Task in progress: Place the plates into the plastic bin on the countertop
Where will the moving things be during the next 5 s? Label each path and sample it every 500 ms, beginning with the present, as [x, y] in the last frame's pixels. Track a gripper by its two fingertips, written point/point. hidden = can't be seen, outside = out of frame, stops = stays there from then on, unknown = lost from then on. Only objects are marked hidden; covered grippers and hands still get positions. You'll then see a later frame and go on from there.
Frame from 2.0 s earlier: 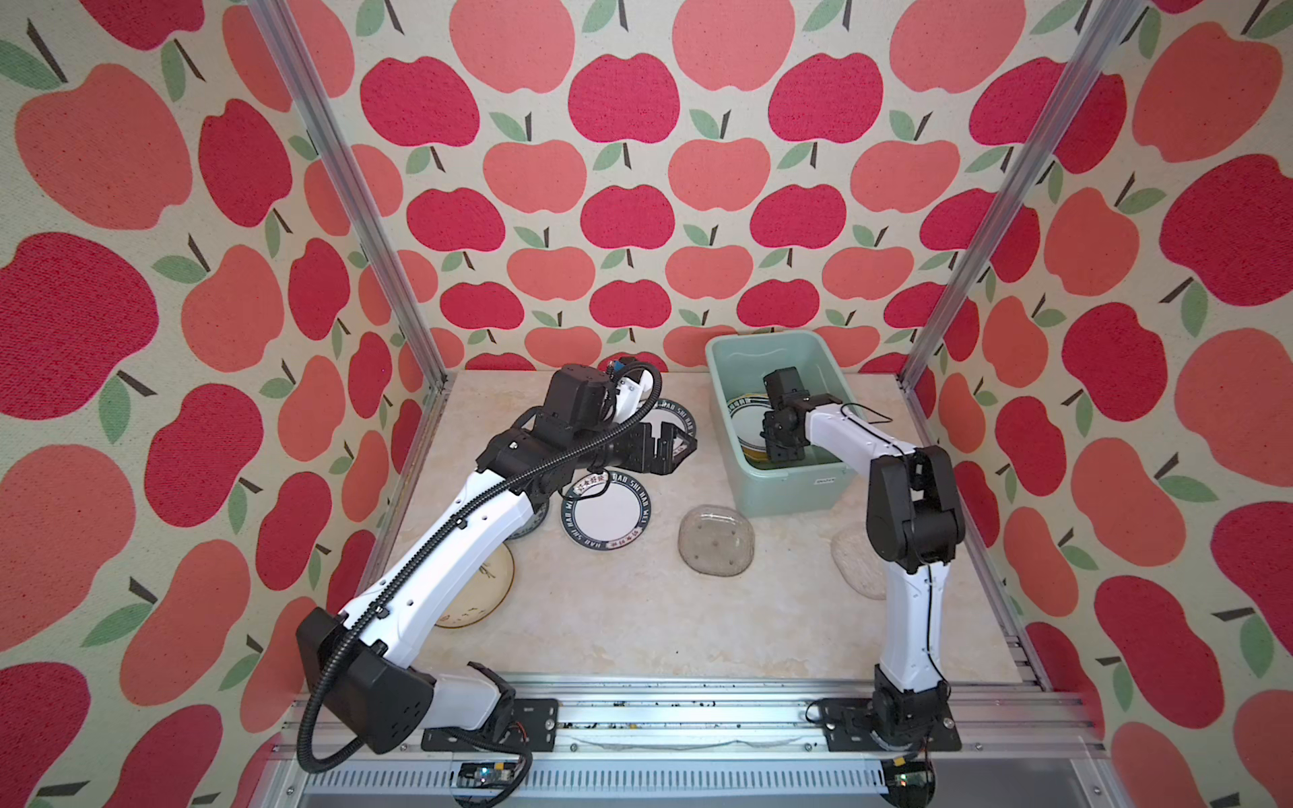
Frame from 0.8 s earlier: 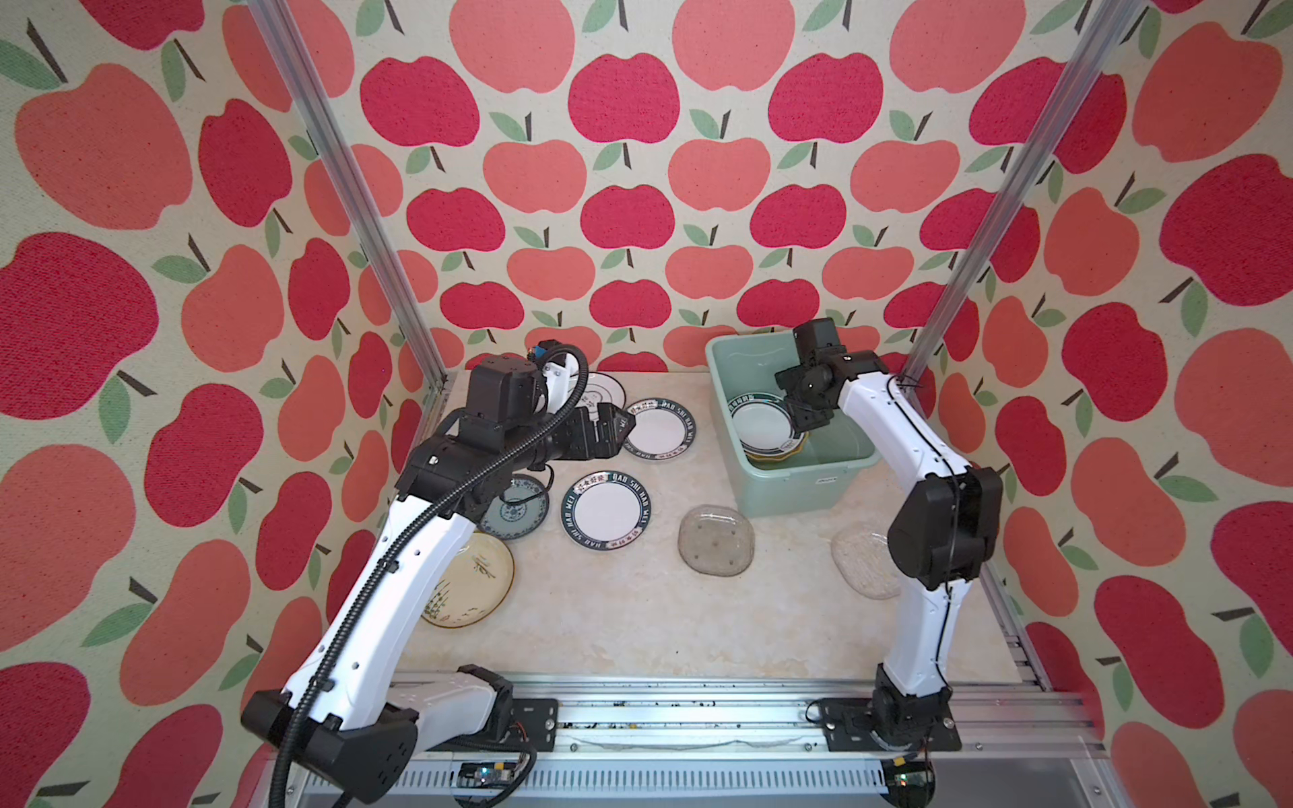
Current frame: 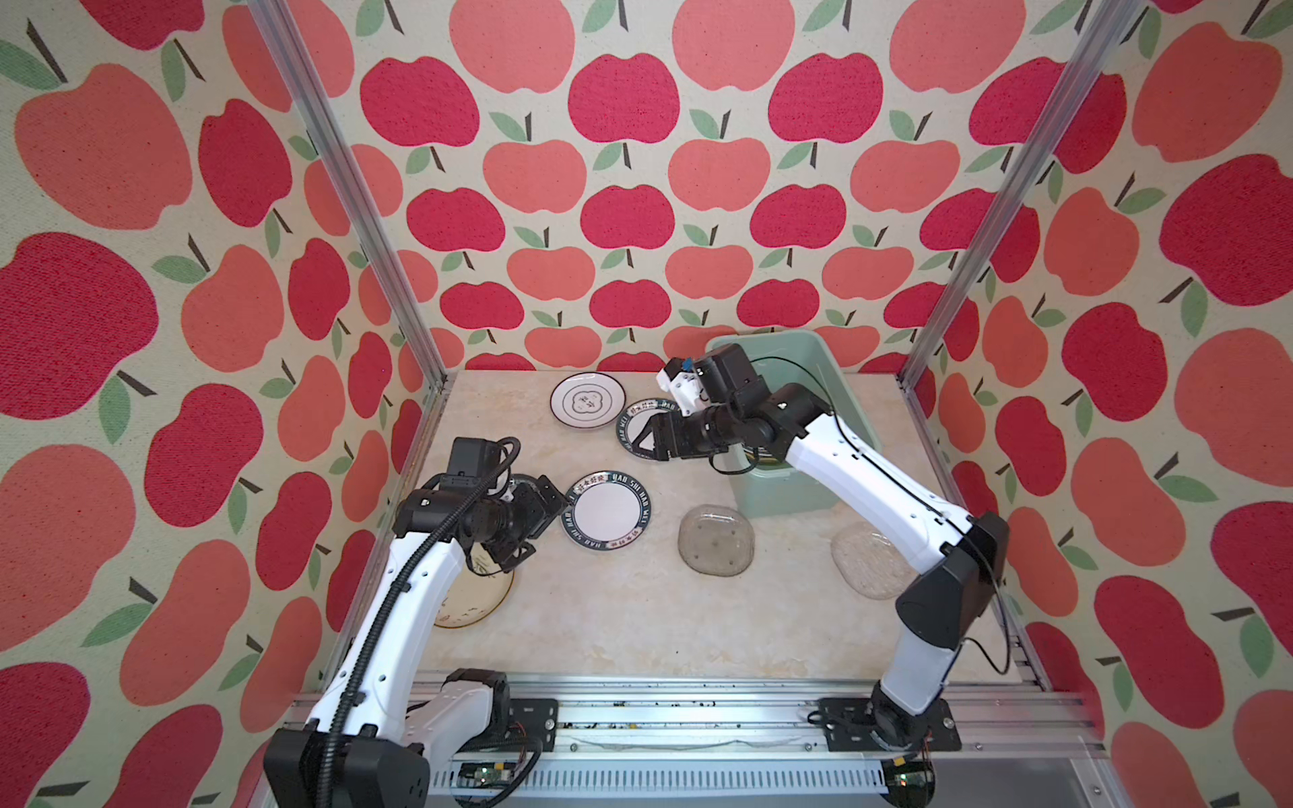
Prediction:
white plate with green lettered rim: [606, 509] [606, 509] [606, 509] [606, 509] [606, 507] [605, 503] [604, 499] [604, 491] [607, 448] stops
robot's left gripper: [535, 547]/[572, 505] [547, 549]/[578, 507] [552, 559]/[582, 525] [556, 547]/[581, 519] [565, 538]/[580, 521] [569, 533]/[575, 525] [571, 532]/[577, 525] [566, 524]/[582, 505] [555, 479]/[579, 455] [580, 460]/[588, 446] [588, 452]/[590, 448]
robot's right gripper: [635, 446]/[664, 445] [623, 500]/[653, 490] [633, 500]/[663, 494] [623, 502]/[650, 500] [622, 501]/[642, 503] [628, 501]/[643, 503] [627, 489]/[634, 490] [630, 478]/[632, 479] [640, 423]/[642, 425] [643, 437]/[645, 438] [642, 432]/[646, 436]

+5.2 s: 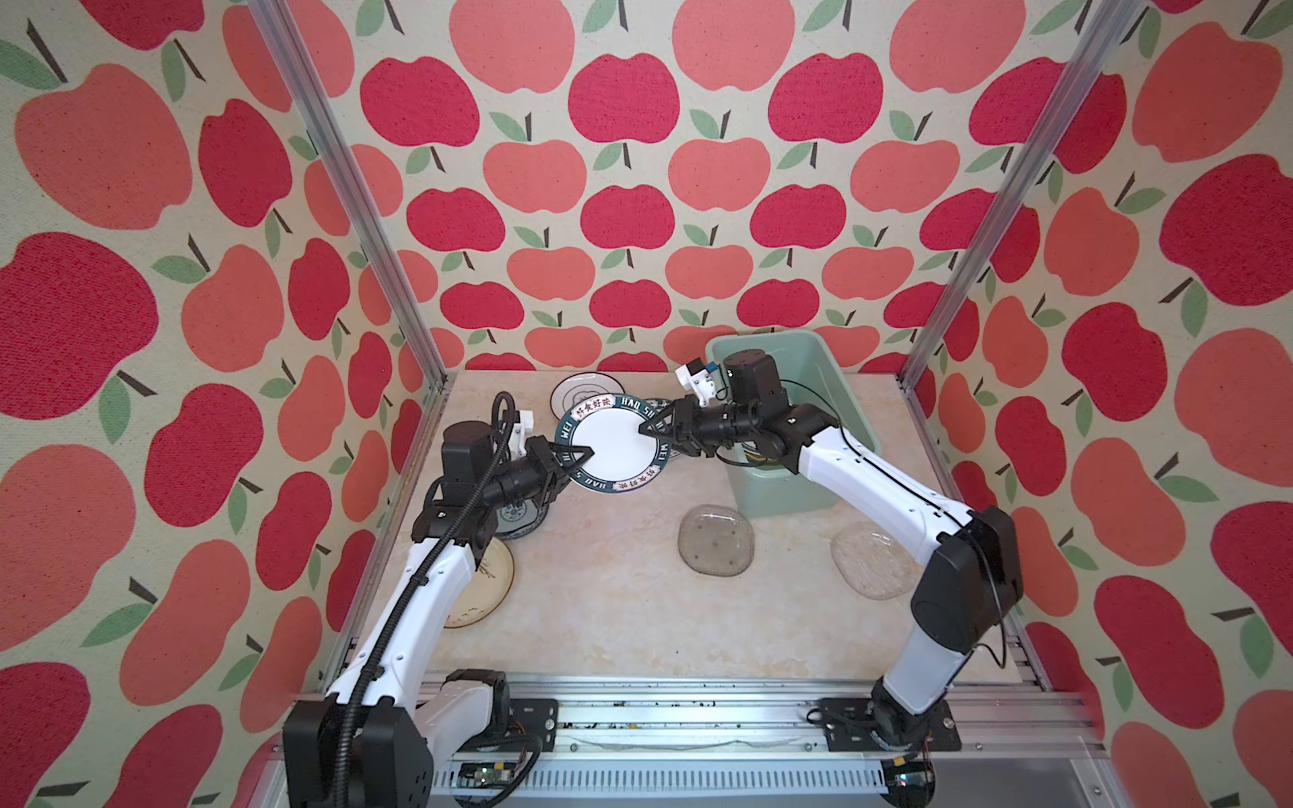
white plate with green lettered rim: [614, 442] [625, 444] [628, 437] [648, 418] [731, 373] [778, 383] [774, 418] stops
robot's left gripper: [590, 455]/[591, 452] [604, 457]/[605, 453] [605, 452]/[606, 448] [596, 455]/[609, 423] [605, 427]/[634, 408] [658, 445]/[702, 456] [660, 453]/[705, 471] [657, 455]/[702, 471] [645, 451]/[689, 464] stops
robot's right gripper: [640, 429]/[649, 437] [640, 427]/[647, 435] [643, 424]/[645, 427] [664, 405]/[666, 408] [767, 355]/[769, 360] [811, 380]/[813, 384] [809, 411]/[811, 416] [792, 418]/[794, 423] [790, 422]/[792, 427] [788, 421]/[791, 432] [784, 428]/[788, 444]

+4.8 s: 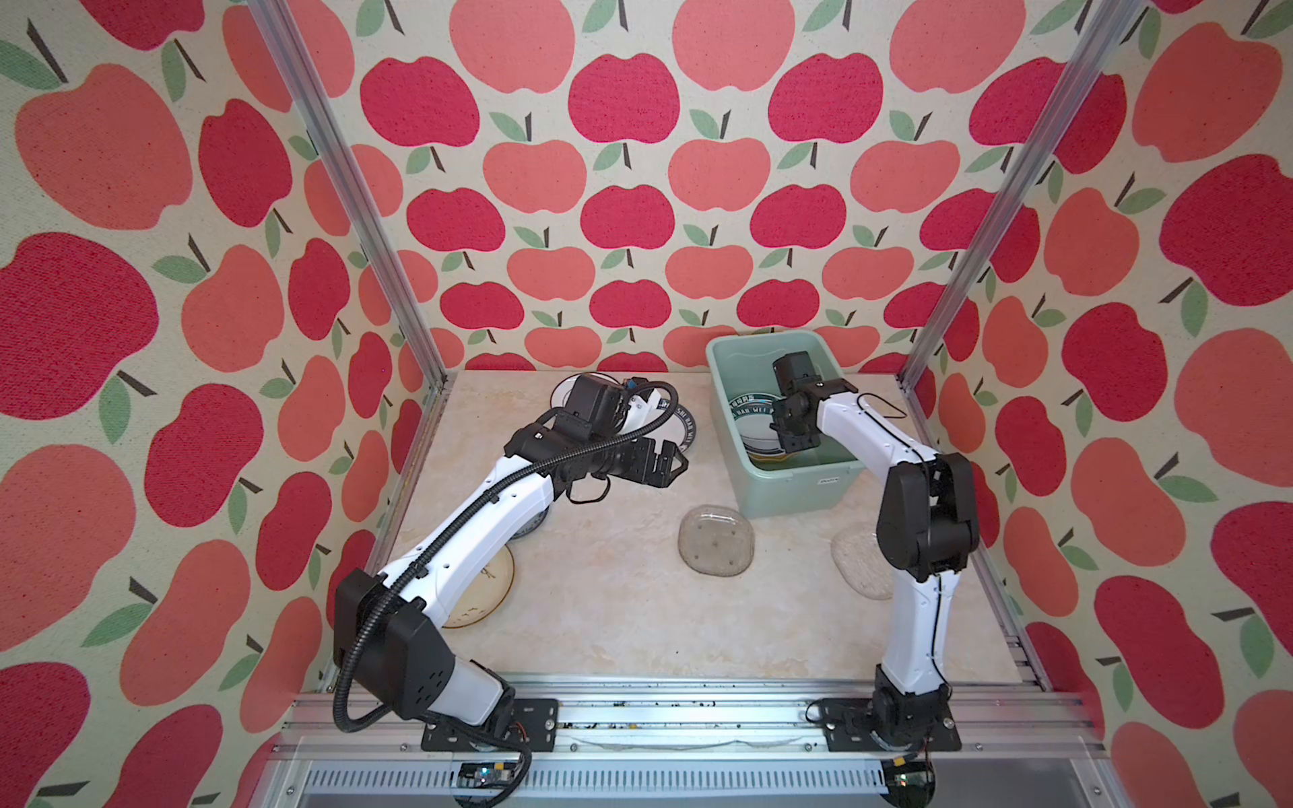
robot's left gripper: [642, 454]/[686, 465] [640, 454]/[683, 464] [640, 454]/[684, 462] [629, 443]/[676, 453] [585, 425]/[635, 439] [546, 461]/[584, 442] [561, 494]/[586, 459] [578, 496]/[600, 461] [596, 478]/[613, 449] [611, 463]/[625, 441] [627, 454]/[635, 443]
robot's right gripper: [786, 426]/[790, 440] [780, 434]/[786, 455] [780, 418]/[791, 451] [784, 398]/[798, 435] [787, 386]/[811, 422] [767, 382]/[803, 400] [669, 426]/[704, 399] [658, 463]/[679, 421] [659, 489]/[670, 445] [655, 481]/[671, 441] [662, 473]/[682, 437]

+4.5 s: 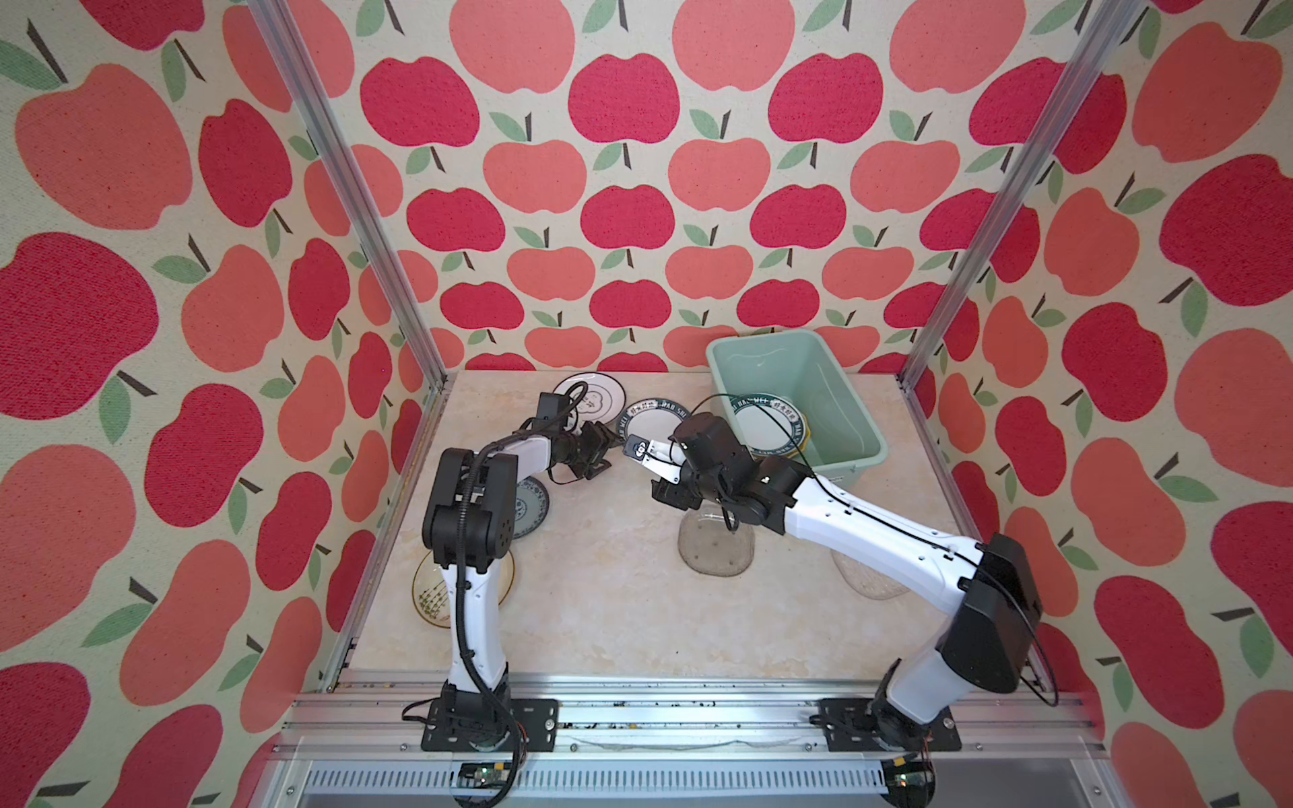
white plate with green lettered rim: [657, 428] [658, 429] [660, 430] [653, 441] [642, 454] [649, 459] [671, 453] [684, 443] [690, 430] [693, 426] [715, 394]
robot's left gripper: [612, 463]/[625, 441] [628, 453]/[635, 443] [635, 447]/[636, 446] [638, 477]/[639, 475] [607, 466]/[609, 465] [608, 475]/[609, 474] [624, 471]/[626, 469] [638, 462]/[640, 461] [648, 452]/[649, 450] [651, 449]/[652, 447] [629, 441]/[653, 425]
robot's right gripper: [655, 480]/[672, 440] [662, 474]/[682, 437] [663, 471]/[685, 435] [661, 454]/[688, 420] [677, 421]/[715, 396] [717, 439]/[750, 436] [719, 450]/[738, 461] [714, 435]/[722, 445] [714, 435]/[719, 442] [715, 433]/[717, 436] [731, 408]/[733, 411]

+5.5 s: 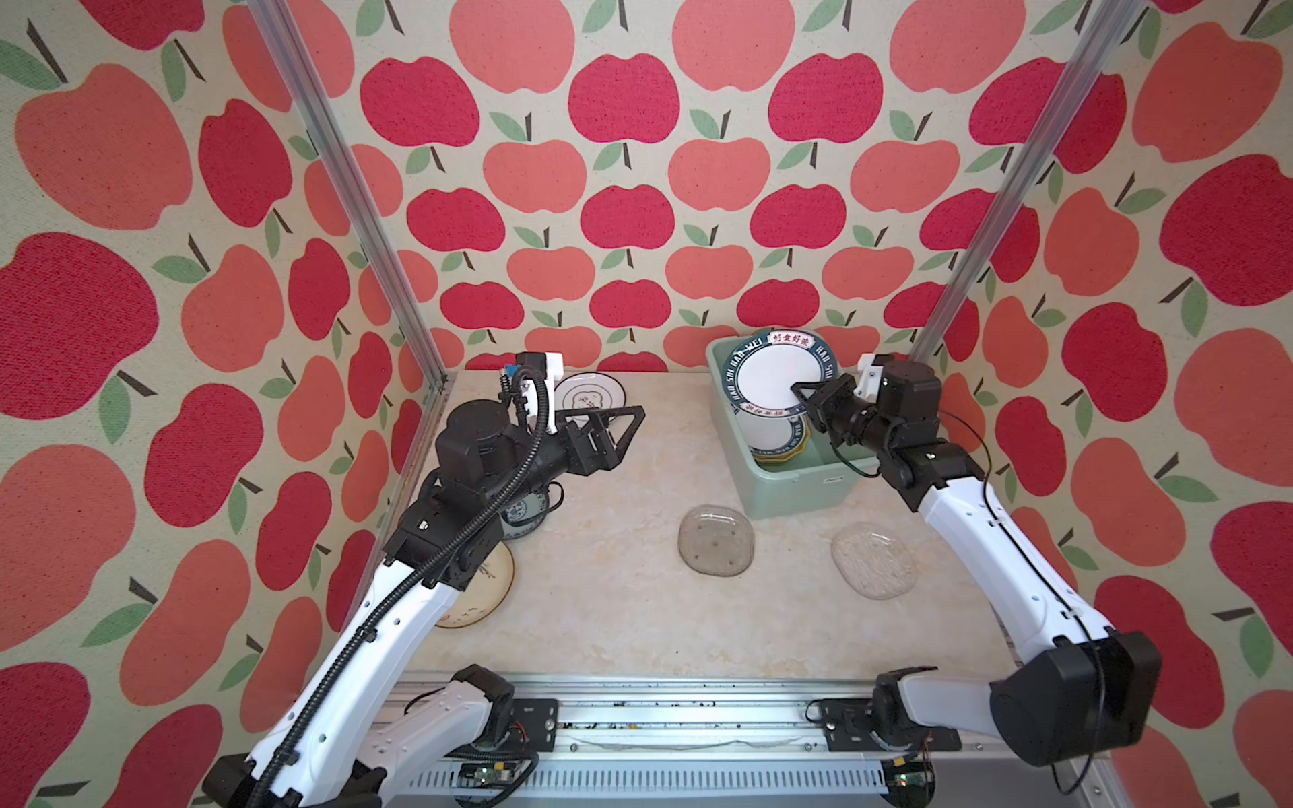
white plate with green lettered rim: [782, 374] [794, 394] [786, 404] [779, 411] [775, 415] [772, 417] stops
robot's left gripper: [601, 412]/[641, 411] [639, 395]/[685, 395] [697, 402]/[749, 415] [687, 414]/[743, 424] [696, 450]/[757, 455] [709, 467]/[769, 469] [727, 454]/[786, 459] [713, 425]/[770, 435] [689, 416]/[745, 429] [637, 393]/[696, 414] [567, 430]/[625, 427]
robot's right gripper: [794, 386]/[796, 390] [813, 404]/[815, 408] [798, 410]/[800, 414] [785, 422]/[787, 426] [780, 427]/[782, 431] [779, 426]/[780, 430] [773, 420]/[780, 439] [768, 416]/[783, 441] [769, 413]/[792, 443] [772, 366]/[804, 394] [713, 407]/[749, 398]

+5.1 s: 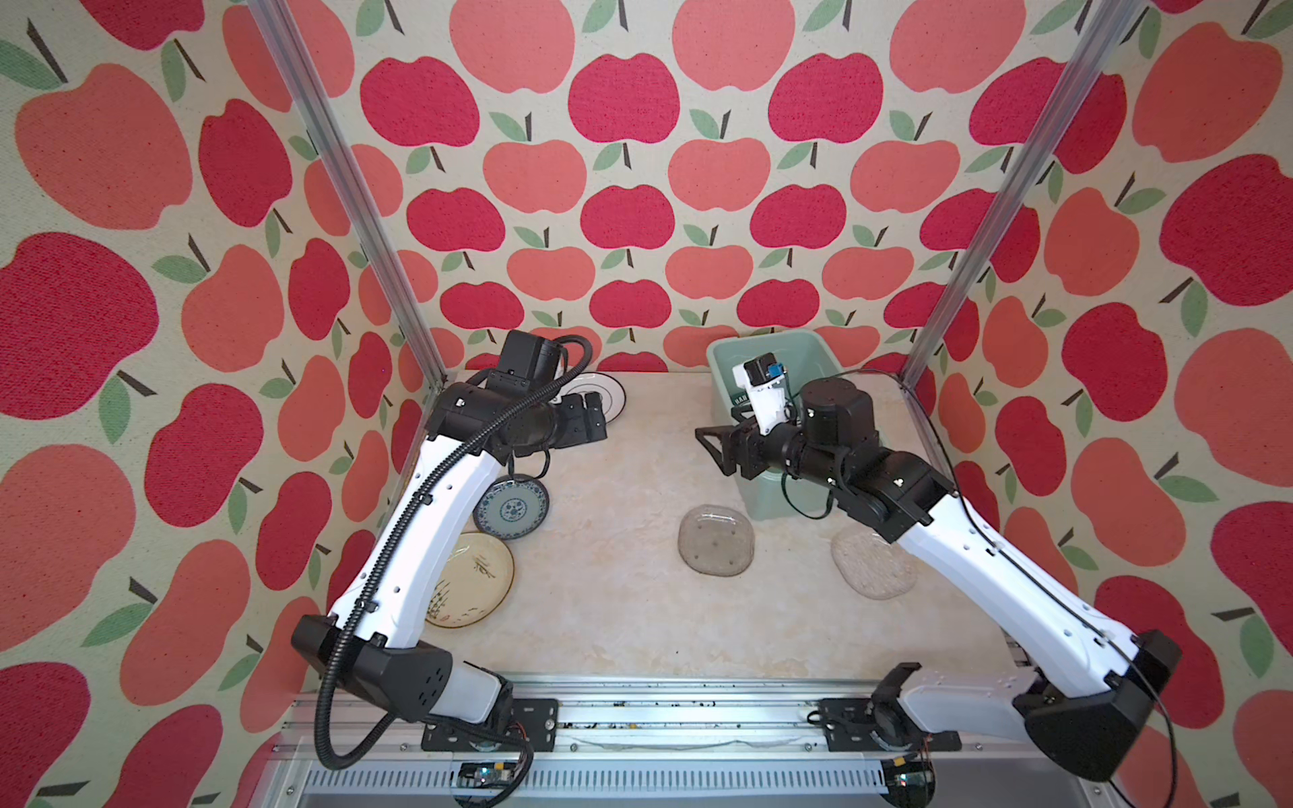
white plate with thin black rings: [588, 398] [588, 398] [588, 398] [588, 398] [588, 399] [588, 399] [594, 408] [604, 418] [612, 414] [631, 422] [655, 432]
robot's left gripper: [550, 434]/[604, 422] [525, 471]/[559, 437] [535, 467]/[559, 438] [548, 444]/[563, 422] [556, 431]/[564, 417] [561, 422]/[563, 418] [567, 429]/[567, 428] [572, 434]/[574, 432] [572, 433]/[574, 432] [586, 440]/[587, 438] [606, 449]/[608, 447]
robot's right gripper: [697, 433]/[731, 413] [650, 507]/[663, 457] [641, 515]/[647, 466] [631, 516]/[642, 470] [633, 512]/[648, 469] [634, 509]/[651, 467] [638, 502]/[659, 462] [642, 469]/[676, 434] [700, 404]/[737, 399] [702, 413]/[725, 423] [690, 419]/[708, 432]

